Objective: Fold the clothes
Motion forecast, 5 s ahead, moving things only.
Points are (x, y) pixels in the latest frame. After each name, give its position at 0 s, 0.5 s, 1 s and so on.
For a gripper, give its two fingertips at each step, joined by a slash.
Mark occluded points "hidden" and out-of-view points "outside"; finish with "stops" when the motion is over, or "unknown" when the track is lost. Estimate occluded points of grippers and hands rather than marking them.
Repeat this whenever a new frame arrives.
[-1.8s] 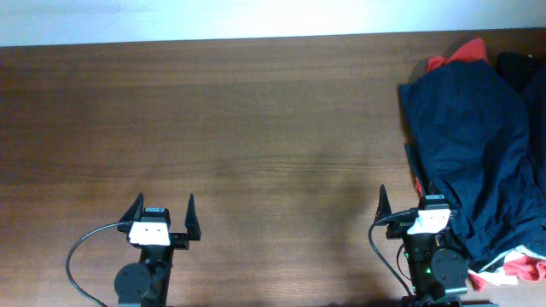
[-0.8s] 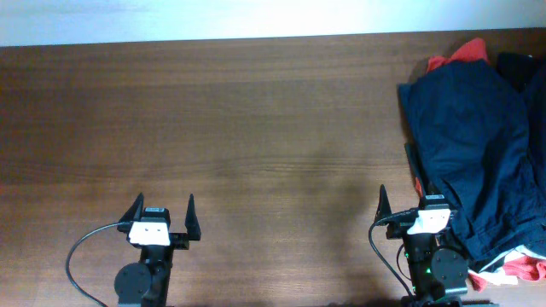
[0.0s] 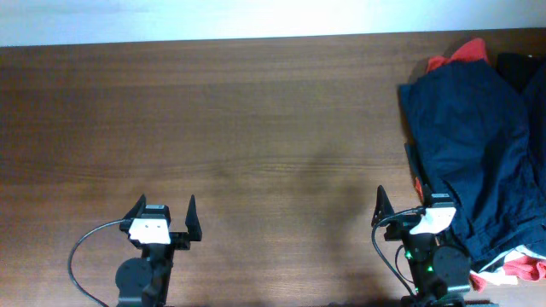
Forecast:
navy blue shorts: (479, 159) (479, 159) (479, 159) (479, 159) (479, 156) (478, 152) (389, 132) (342, 128) (282, 135) (214, 145) (200, 147)
robot's left gripper: (141, 195)/(188, 195) (136, 161)/(184, 161) (139, 150)/(186, 149) (139, 150)/(186, 149) (140, 150)/(187, 149) (140, 150)/(187, 150) (140, 151)/(187, 150) (156, 151)/(200, 152) (239, 183)/(267, 175) (108, 140)/(126, 129) (170, 194)/(206, 180)
robot's right gripper: (381, 187)/(424, 185) (379, 148)/(424, 149) (401, 125)/(431, 125) (407, 127)/(434, 128) (420, 132)/(422, 132) (432, 89)/(433, 89) (310, 58)/(310, 57) (312, 120)/(354, 107) (351, 130)/(395, 123) (361, 127)/(405, 124) (324, 141)/(359, 143)

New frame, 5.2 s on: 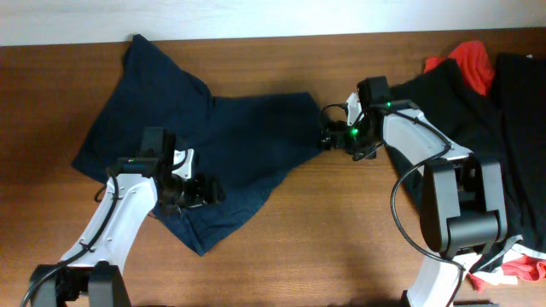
navy blue shorts: (200, 147) (252, 171) (268, 174) (284, 177) (254, 215) (247, 223) (241, 202) (233, 174) (225, 147) (225, 147) (215, 153)
robot's left gripper: (186, 203)/(222, 193) (186, 200)/(223, 191) (176, 168)/(211, 156) (207, 164)/(207, 164) (177, 197)/(177, 197) (173, 204)/(173, 204) (170, 138)/(170, 138) (135, 188)/(172, 170) (133, 235)/(166, 211) (140, 223)/(150, 213) (149, 241)/(150, 241)
robot's right gripper: (316, 142)/(346, 149) (379, 205)/(379, 205) (392, 198)/(403, 202) (378, 165)/(408, 174) (277, 140)/(301, 138) (241, 165)/(244, 165) (327, 135)/(347, 139) (338, 172)/(372, 175) (337, 204)/(372, 215) (314, 198)/(343, 221) (303, 227)/(327, 246)

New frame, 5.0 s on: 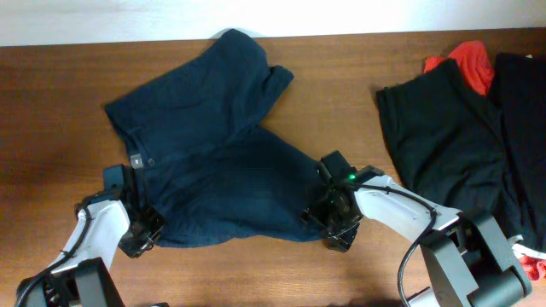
navy blue shorts: (215, 153) (231, 153) (252, 152) (241, 151) (236, 150) (233, 153) (218, 167) (222, 162) (258, 143) (280, 133) (281, 136)
robot's left gripper: (149, 241)/(150, 241) (167, 235)/(168, 235) (147, 188)/(147, 188) (144, 186)/(144, 186) (122, 202)/(147, 168) (159, 189)/(160, 189) (136, 165)/(136, 165) (157, 149)/(157, 149) (224, 108)/(224, 108) (282, 103)/(300, 98) (232, 111)/(253, 104)
robot's right gripper: (303, 227)/(327, 246) (373, 180)/(373, 181) (336, 66)/(337, 66) (279, 70)/(279, 70) (288, 125)/(315, 119) (320, 121)/(353, 121) (237, 173)/(245, 170) (227, 195)/(238, 189) (291, 167)/(303, 163) (316, 175)/(332, 172) (289, 138)/(306, 134)

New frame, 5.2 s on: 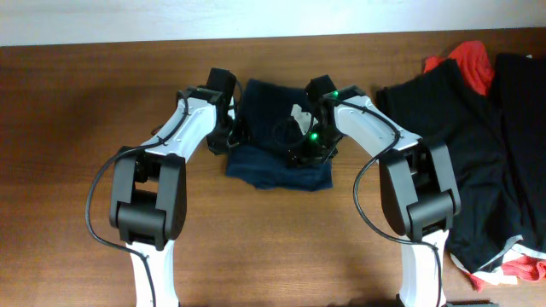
navy blue shorts: (282, 137) (297, 151) (271, 150) (169, 132) (93, 128) (90, 133) (79, 134) stops
robot's left gripper: (231, 147)/(251, 140) (222, 117)/(255, 115) (268, 138)/(272, 138) (81, 140)/(81, 140) (5, 119)/(50, 107) (148, 120)/(183, 114) (149, 129)/(185, 125) (168, 173)/(209, 171) (134, 203)/(185, 203) (120, 222)/(176, 226) (121, 223)/(176, 226)
robot's right gripper: (287, 165)/(304, 162) (351, 145)/(373, 142) (352, 127)/(381, 125) (357, 133)/(386, 131) (357, 133)/(386, 131) (359, 140)/(388, 138) (348, 141)/(392, 140) (366, 179)/(409, 186) (384, 212)/(429, 212) (386, 213)/(433, 212) (386, 182)/(434, 176)

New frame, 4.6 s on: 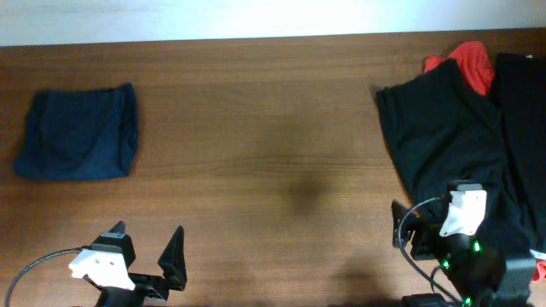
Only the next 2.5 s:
robot's left gripper: (120, 222)/(176, 226) (121, 223)/(176, 226) (121, 223)/(176, 226) (117, 226)/(171, 224) (138, 197)/(183, 192) (138, 197)/(183, 192)
robot's right gripper: (394, 202)/(443, 200) (382, 183)/(429, 177) (378, 188)/(423, 182) stops

